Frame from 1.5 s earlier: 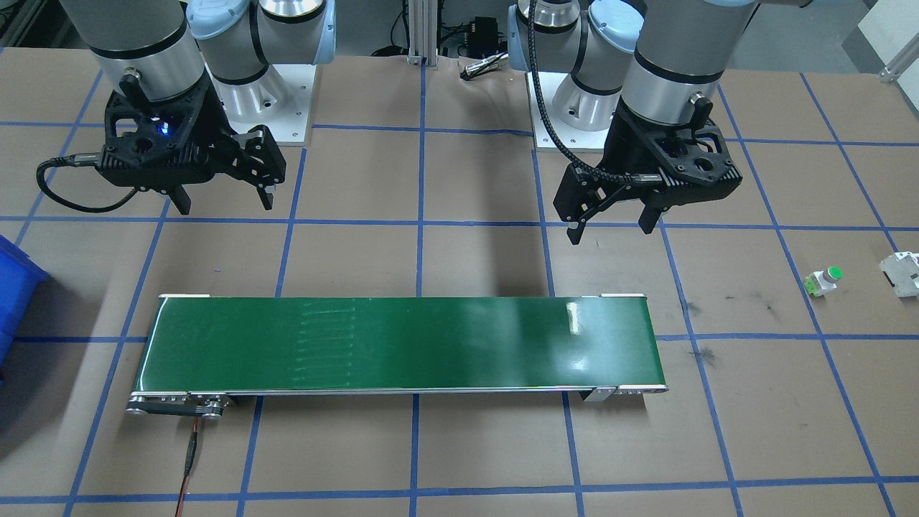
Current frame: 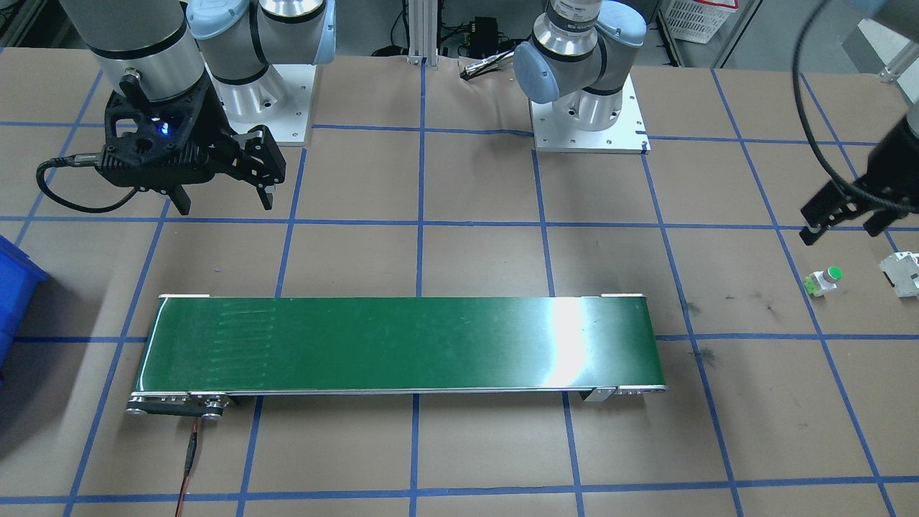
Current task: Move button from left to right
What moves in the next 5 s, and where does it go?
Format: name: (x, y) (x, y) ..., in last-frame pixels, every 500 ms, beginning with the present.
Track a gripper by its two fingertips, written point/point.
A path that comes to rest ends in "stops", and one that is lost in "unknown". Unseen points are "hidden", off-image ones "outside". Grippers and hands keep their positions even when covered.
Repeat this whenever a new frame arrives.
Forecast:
green push button with white body: (823, 281) (823, 281) (823, 281) (823, 281) (823, 281) (823, 281) (832, 272) (771, 288) (691, 310) (627, 327) (597, 330)
right gripper: (807, 243)/(873, 234) (810, 265)/(867, 259) (813, 288)/(860, 284) (814, 290)/(853, 287) (814, 286)/(846, 283) (814, 282)/(839, 278) (823, 271)/(847, 267) (760, 285)/(785, 282) (680, 305)/(705, 304) (612, 321)/(644, 320) (570, 326)/(624, 325)

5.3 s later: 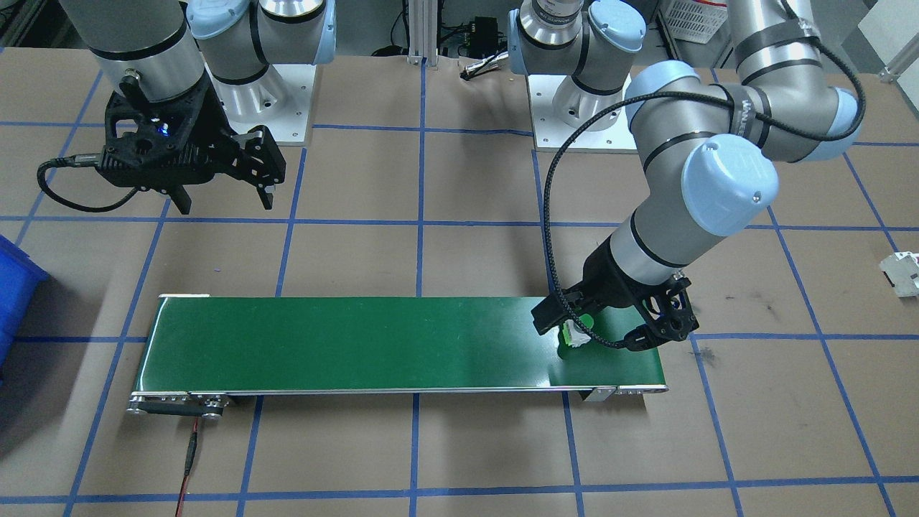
green push button with white body: (577, 332) (552, 331) (531, 330) (506, 330) (473, 330) (440, 330) (411, 331) (382, 331) (353, 332) (322, 333) (293, 333)
left gripper: (185, 213)/(269, 208) (186, 213)/(270, 208) (182, 214)/(266, 210) (183, 233)/(263, 227) (192, 266)/(267, 259) (202, 299)/(272, 289) (221, 310)/(288, 301) (240, 321)/(303, 313) (253, 329)/(314, 322) stops
right gripper: (541, 330)/(610, 329) (556, 303)/(625, 292) (565, 279)/(637, 268) (568, 267)/(642, 260) (570, 264)/(644, 258) (572, 261)/(645, 256) (572, 260)/(646, 254) stops

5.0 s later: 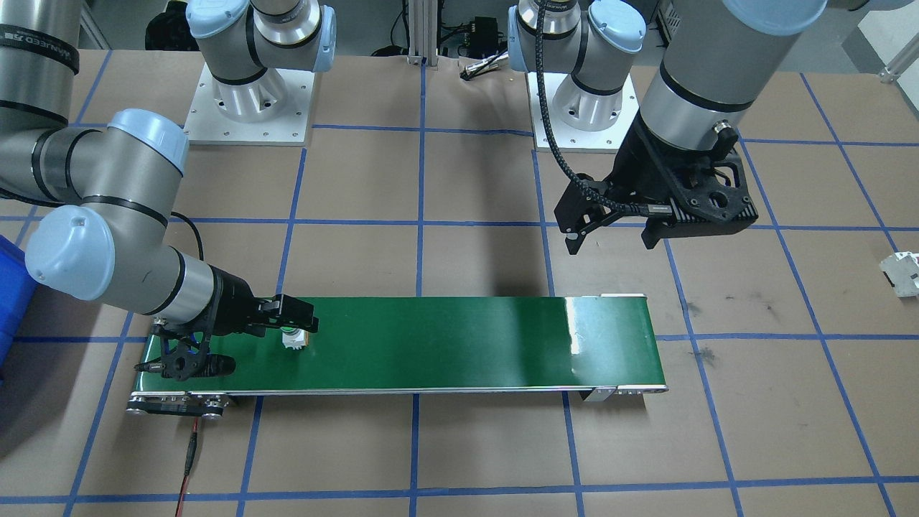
green push button with white body: (294, 333) (276, 333) (259, 332) hidden hidden hidden hidden hidden hidden hidden hidden
left gripper: (258, 333)/(314, 327) (250, 334)/(294, 330) (241, 334)/(273, 332) outside outside outside outside outside outside outside outside

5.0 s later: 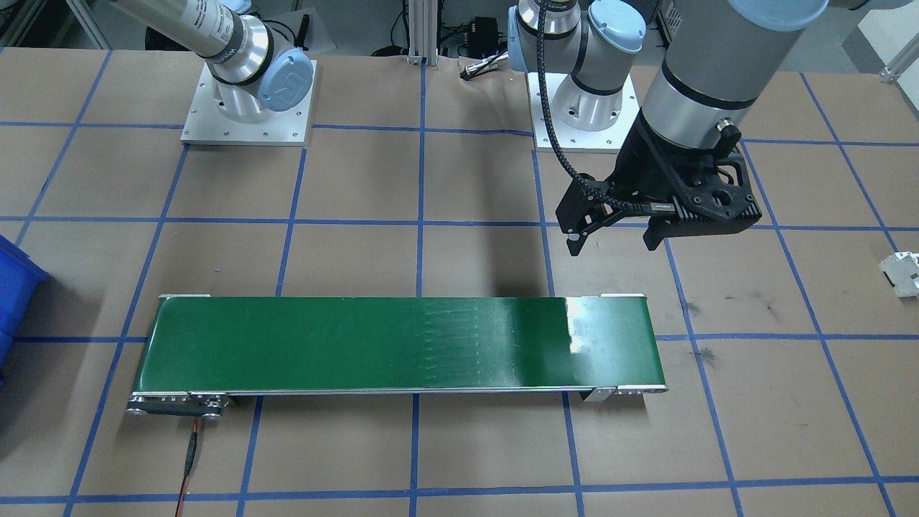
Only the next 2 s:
left gripper: outside outside outside (35, 248)/(62, 247) (129, 236)/(214, 240)

